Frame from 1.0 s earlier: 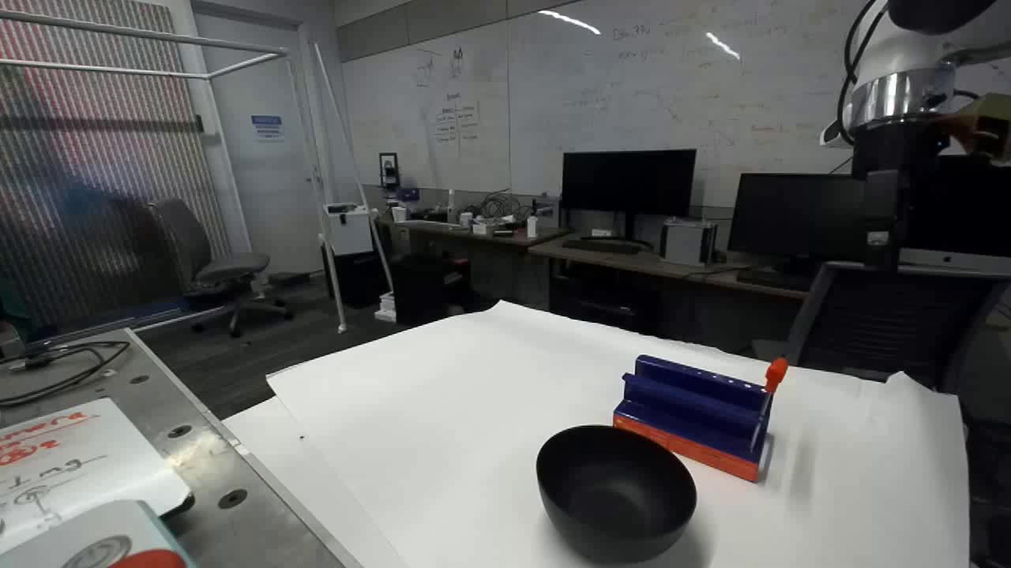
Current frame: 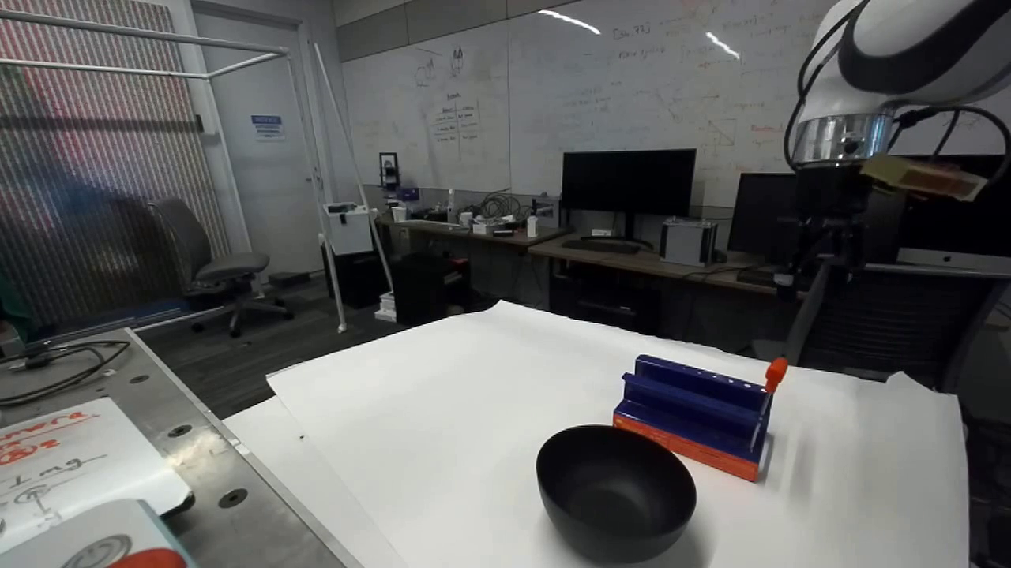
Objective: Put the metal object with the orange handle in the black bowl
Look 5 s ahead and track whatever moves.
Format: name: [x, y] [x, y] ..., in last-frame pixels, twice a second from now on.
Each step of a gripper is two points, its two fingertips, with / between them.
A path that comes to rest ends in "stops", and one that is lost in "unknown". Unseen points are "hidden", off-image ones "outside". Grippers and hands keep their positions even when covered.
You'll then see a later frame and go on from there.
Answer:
gripper: [833, 301]/[791, 305] [830, 360]/[770, 371] [830, 384]/[768, 398] [806, 371]/[764, 396] [796, 354]/[783, 383] [798, 354]/[810, 382] [788, 378]/[793, 399] [759, 399]/[756, 426] [775, 423]/[774, 434] [774, 420]/[773, 428] [773, 400]/[770, 408]

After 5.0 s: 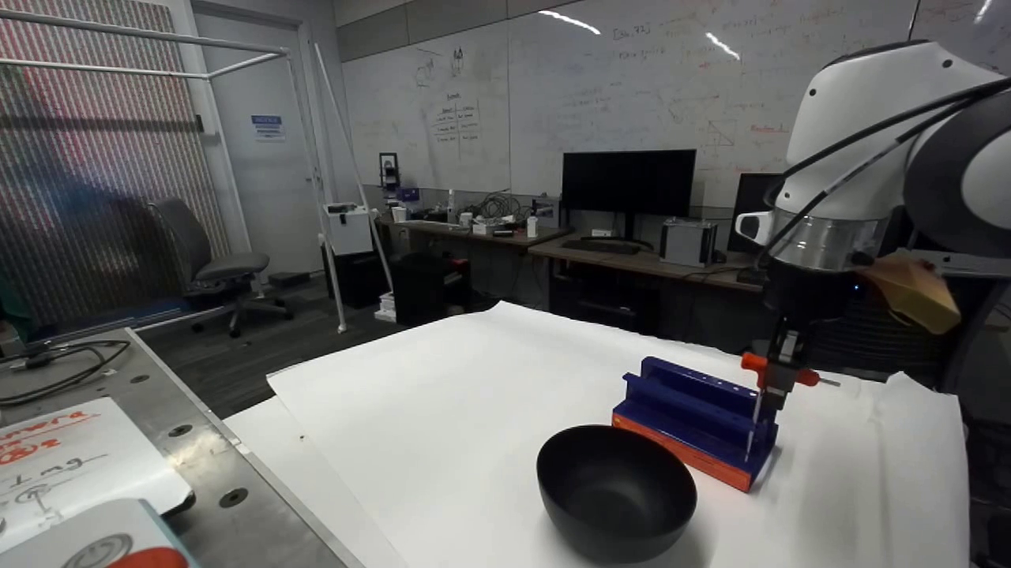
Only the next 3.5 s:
orange-handled metal hex key: [774, 391] [770, 356] [751, 323] [729, 359] [695, 404] [665, 416] [634, 438] [610, 456]
gripper: [773, 400]/[770, 408] [767, 366]/[764, 373] [750, 331]/[747, 335] [734, 376]/[731, 379] [696, 417]/[694, 420] [672, 431]/[668, 433] [655, 445]/[650, 447] [649, 442]/[632, 449]

